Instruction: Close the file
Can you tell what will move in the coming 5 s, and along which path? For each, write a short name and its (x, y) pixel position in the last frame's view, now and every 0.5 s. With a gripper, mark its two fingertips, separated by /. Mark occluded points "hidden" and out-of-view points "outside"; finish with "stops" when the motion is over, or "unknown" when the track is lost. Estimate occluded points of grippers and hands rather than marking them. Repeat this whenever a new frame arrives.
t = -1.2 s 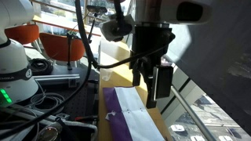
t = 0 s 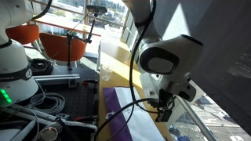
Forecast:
purple file folder with white pages: (130, 114) (130, 114) (130, 114) (130, 114) (129, 113) (129, 111) (135, 113) (146, 120) (143, 118) (137, 119) (134, 117)
gripper: (157, 120)/(151, 104) (160, 138)/(154, 120) outside/(156, 126) outside/(155, 130) outside/(154, 134) (156, 133)/(156, 133) (167, 127)/(167, 127) (189, 106)/(189, 105) (178, 104)/(178, 104) (170, 107)/(170, 107) (162, 100)/(158, 95)

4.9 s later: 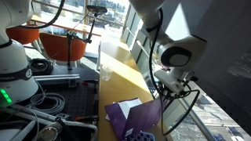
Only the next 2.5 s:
gripper: (164, 101)/(161, 99) (162, 97)/(154, 89) (158, 97)/(149, 86) (145, 97)/(137, 84) (146, 89)/(137, 76) (152, 89)/(142, 76)

